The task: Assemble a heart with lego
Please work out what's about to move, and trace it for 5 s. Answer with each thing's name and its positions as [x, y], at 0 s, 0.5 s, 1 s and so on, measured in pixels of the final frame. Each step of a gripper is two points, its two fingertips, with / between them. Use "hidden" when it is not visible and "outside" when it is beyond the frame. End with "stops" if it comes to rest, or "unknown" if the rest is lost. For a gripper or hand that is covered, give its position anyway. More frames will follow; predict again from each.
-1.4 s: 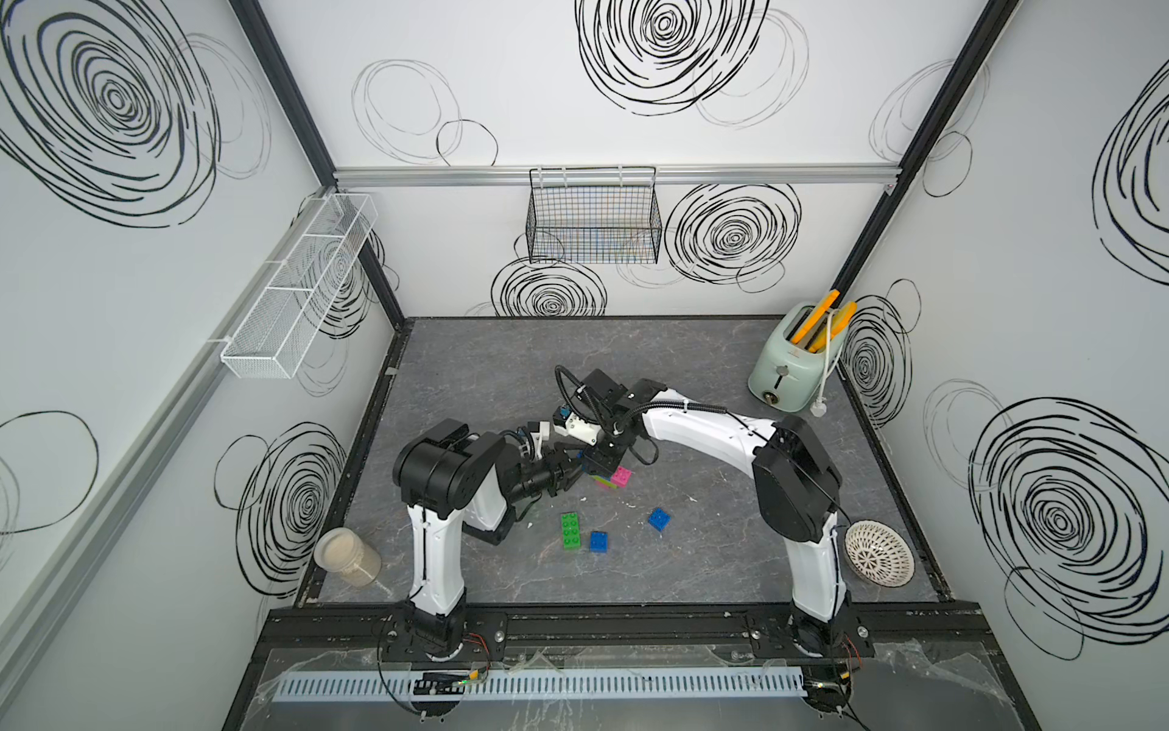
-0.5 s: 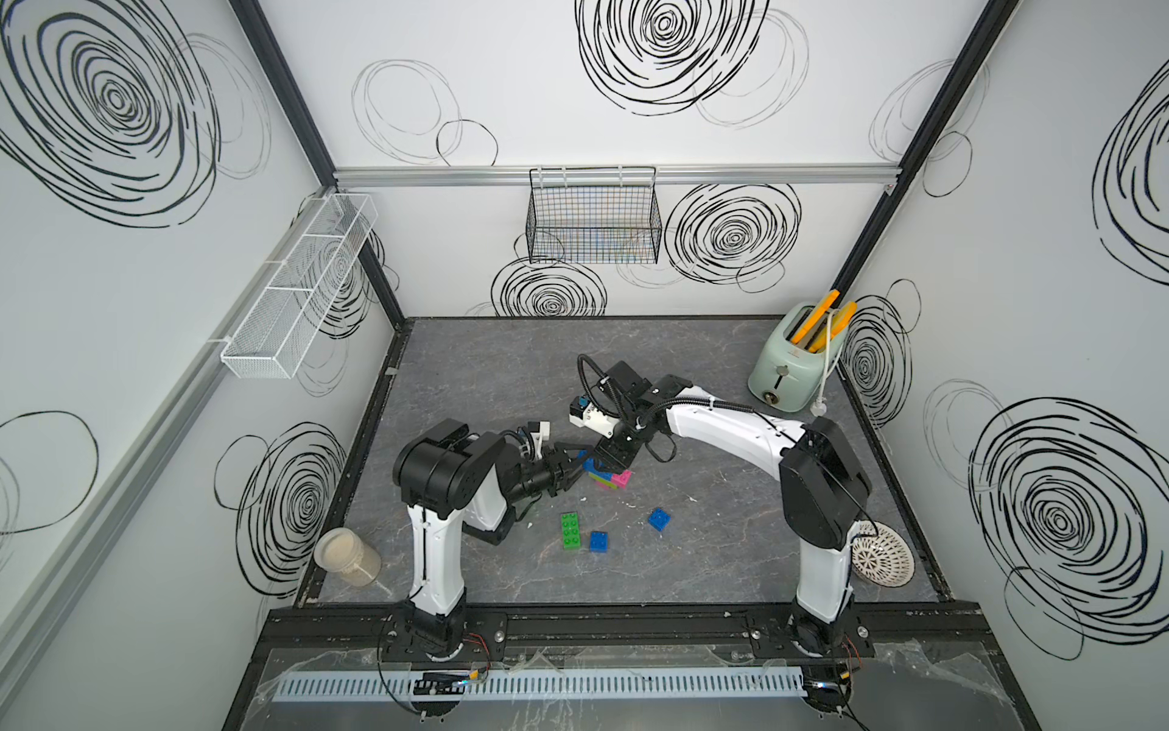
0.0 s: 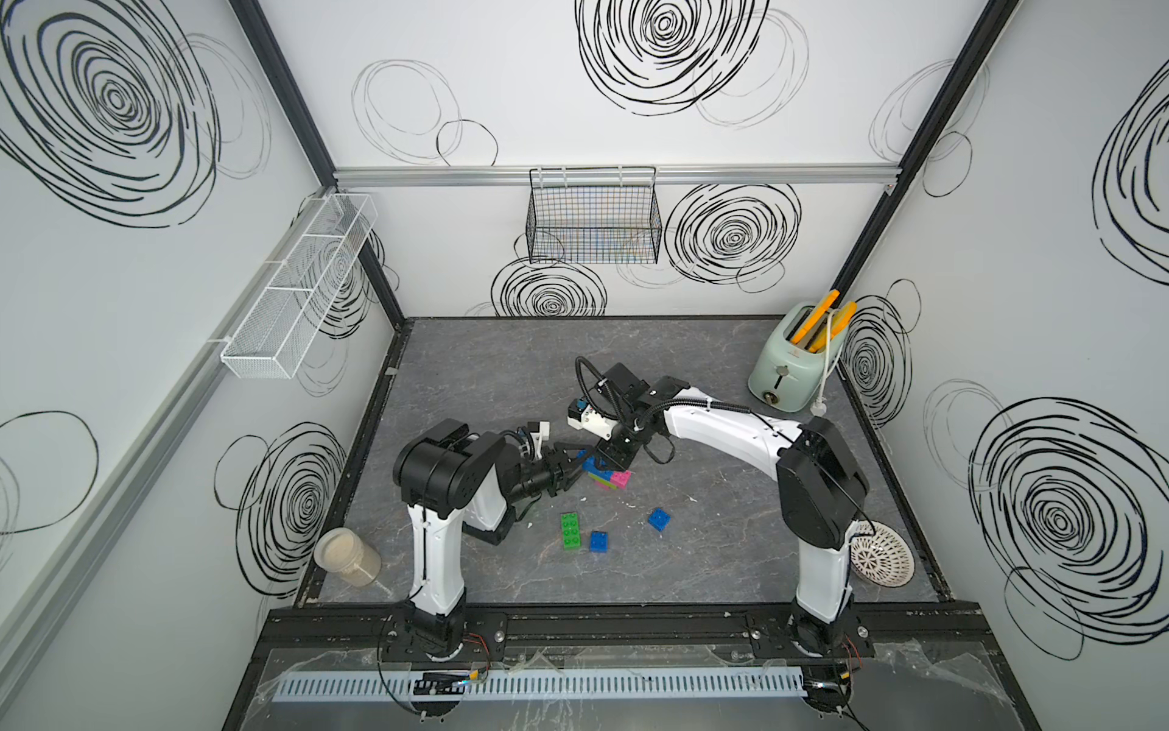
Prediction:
pink lego brick: [619, 477] [618, 477] [618, 477] [617, 478] [617, 479] [617, 479] hidden [634, 544] hidden hidden hidden
right gripper: [597, 464]/[617, 473] [595, 463]/[616, 473] [593, 463]/[614, 473] [595, 463]/[617, 474] [599, 464]/[621, 475] [600, 470]/[623, 482] [592, 504]/[615, 517] [570, 534]/[595, 548] [586, 546]/[610, 562] [617, 551]/[641, 569] [634, 542]/[656, 561]

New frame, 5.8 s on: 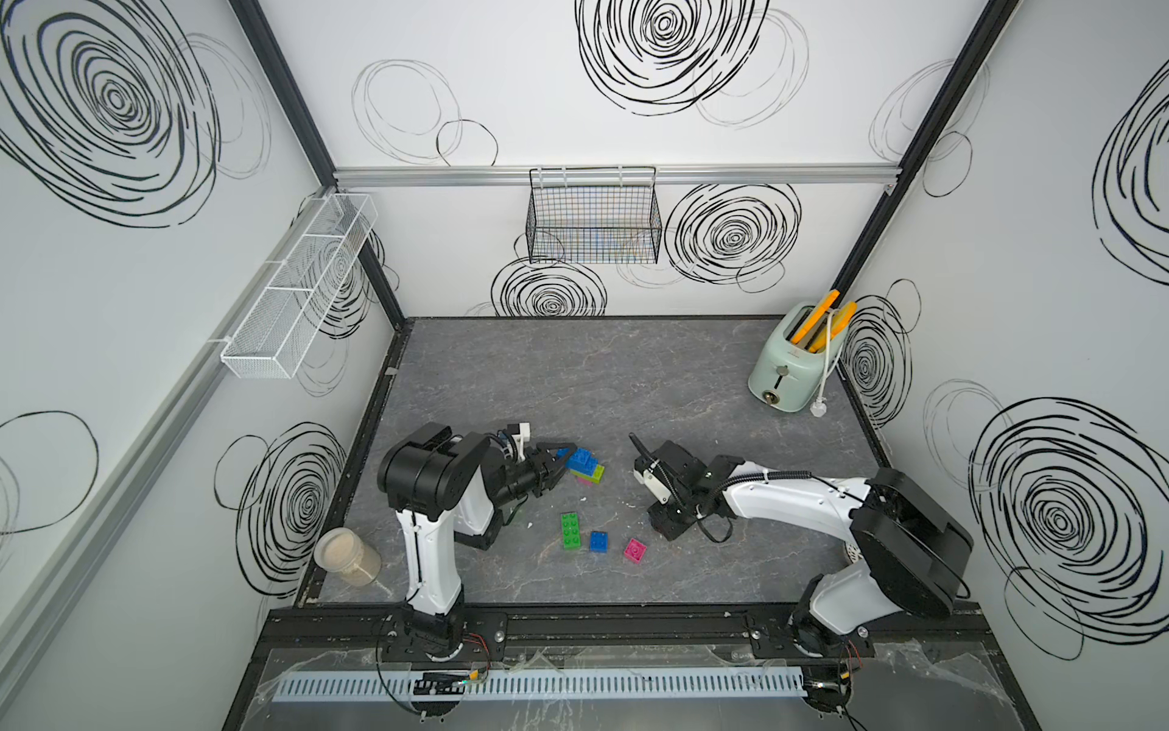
multicolored lego assembly: [579, 462] [584, 464] [603, 471] [606, 473] [607, 473] [608, 472] [608, 471] [608, 469] [606, 468] [612, 470] [617, 477]
left gripper: [572, 446]/[568, 464] [579, 448]/[574, 466] [597, 455]/[590, 473] [601, 455]/[595, 473] [600, 455]/[595, 473] [598, 455]/[594, 473] [597, 454]/[594, 473] [597, 452]/[593, 470] [595, 450]/[592, 468] [603, 451]/[599, 470] [612, 457]/[603, 473]
right gripper: [650, 517]/[669, 534] [645, 512]/[665, 528] [630, 490]/[650, 504] [625, 488]/[645, 503] [623, 486]/[643, 500] [622, 484]/[642, 497] [621, 482]/[641, 495] [620, 480]/[640, 493] [617, 479]/[637, 492] [614, 479]/[636, 493] [628, 466]/[648, 481]

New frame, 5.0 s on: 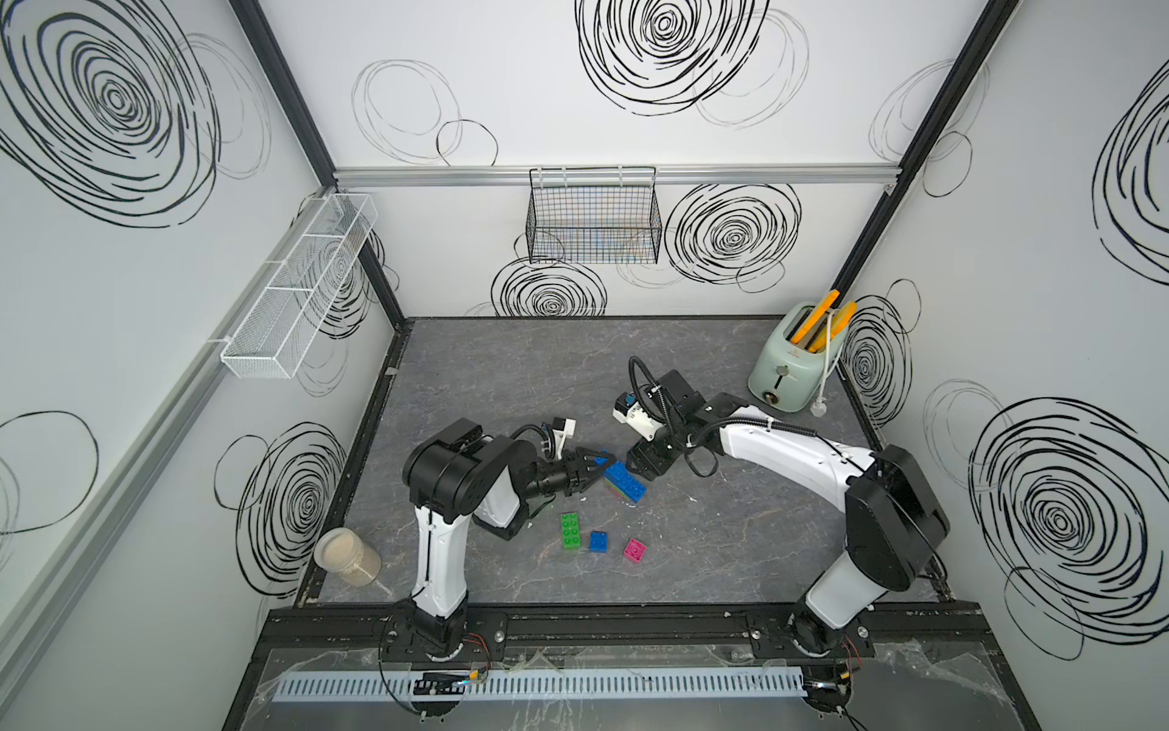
left gripper: [612, 457]/[603, 473] [610, 459]/[603, 475] [608, 459]/[601, 475] [606, 459]/[598, 475] [604, 458]/[595, 475] [603, 457]/[593, 475] [603, 457]/[592, 475] [603, 456]/[592, 475] [605, 451]/[592, 475] [595, 464]/[592, 486] [588, 464]/[590, 486]

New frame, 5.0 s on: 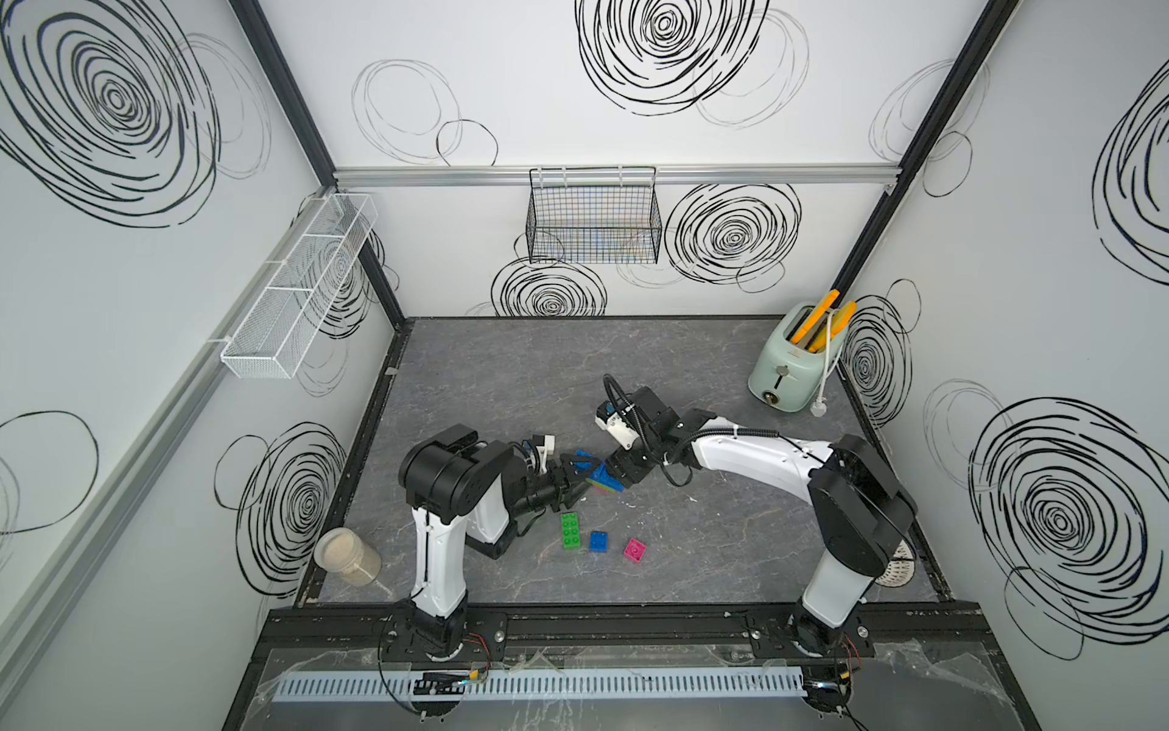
multicolored lego assembly: [599, 471] [595, 468] [577, 455] [568, 451] [568, 451] [572, 454] [594, 464] [599, 468] [601, 470] stops
blue square lego brick: [614, 482] hidden hidden [584, 457] [584, 457] [589, 460] [610, 475] [614, 481] [614, 481] hidden hidden
green long lego brick: [570, 530] [570, 530] [570, 530] hidden hidden [584, 505] [626, 464] [621, 473] [616, 475] [612, 475] [619, 482]
left gripper: [588, 464]/[590, 486] [584, 464]/[588, 484] [558, 457]/[560, 479] [547, 453]/[550, 476] [548, 453]/[551, 475] [557, 454]/[558, 475] [586, 455]/[583, 475] [595, 459]/[590, 479] stops
right gripper: [608, 470]/[628, 486] [601, 486]/[623, 503] [564, 534]/[589, 552] [551, 541]/[574, 562] [557, 531]/[579, 549] [577, 513]/[599, 529] [623, 471]/[645, 486] [619, 479]/[641, 493] [616, 482]/[637, 497] stops

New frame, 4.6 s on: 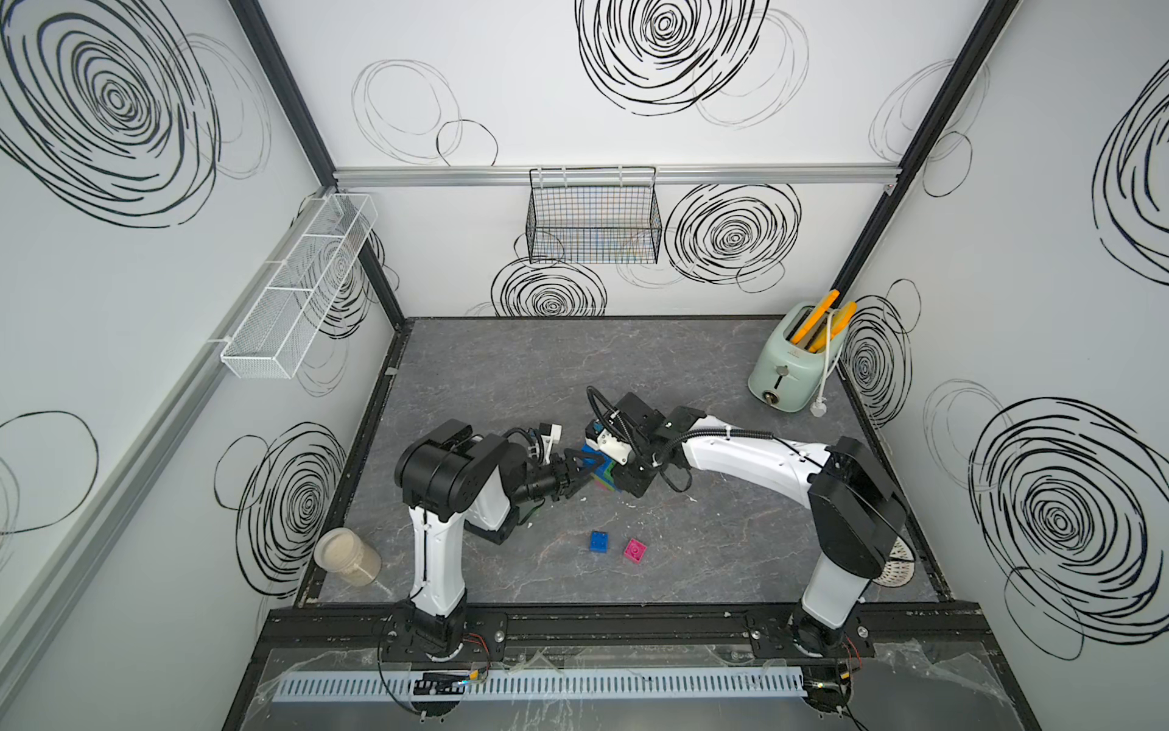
multicolored lego assembly: [603, 470] [610, 475] [608, 473] [597, 465] [583, 456] [584, 457] stops
blue square lego brick: [597, 541] [597, 541] [597, 541] [597, 541] [597, 541] [597, 542] [598, 537] [603, 513] [620, 461] stops
right gripper: [612, 479]/[634, 492] [608, 479]/[632, 493] [612, 478]/[635, 493] [606, 507]/[631, 524] [593, 553]/[620, 570] [592, 552]/[618, 567] [595, 544]/[618, 557] [602, 519]/[624, 532] [620, 468]/[642, 481] stops

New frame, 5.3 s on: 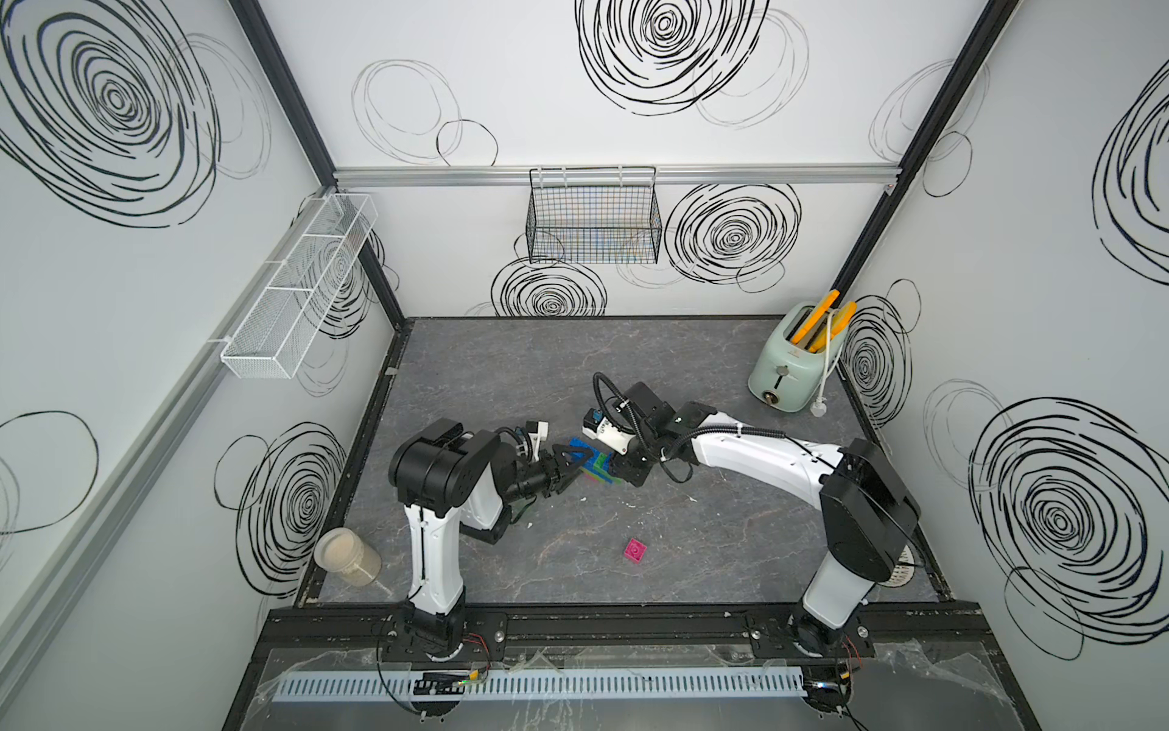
left gripper: [584, 453]/[581, 471] [584, 453]/[581, 470] [584, 452]/[581, 470] [588, 451]/[583, 470] [588, 451]/[583, 470] [588, 451]/[584, 470] [585, 447]/[580, 470] [574, 451]/[567, 475] [584, 471]/[572, 493] [594, 485]/[577, 508] [592, 488]/[574, 511]
right gripper: [610, 466]/[632, 479] [606, 464]/[628, 477] [603, 464]/[627, 477] [617, 457]/[640, 473] [613, 455]/[636, 472] [622, 487]/[647, 505] [626, 552]/[652, 573] [624, 560]/[650, 582] [629, 542]/[642, 561] [637, 525]/[643, 547] [618, 500]/[630, 520]

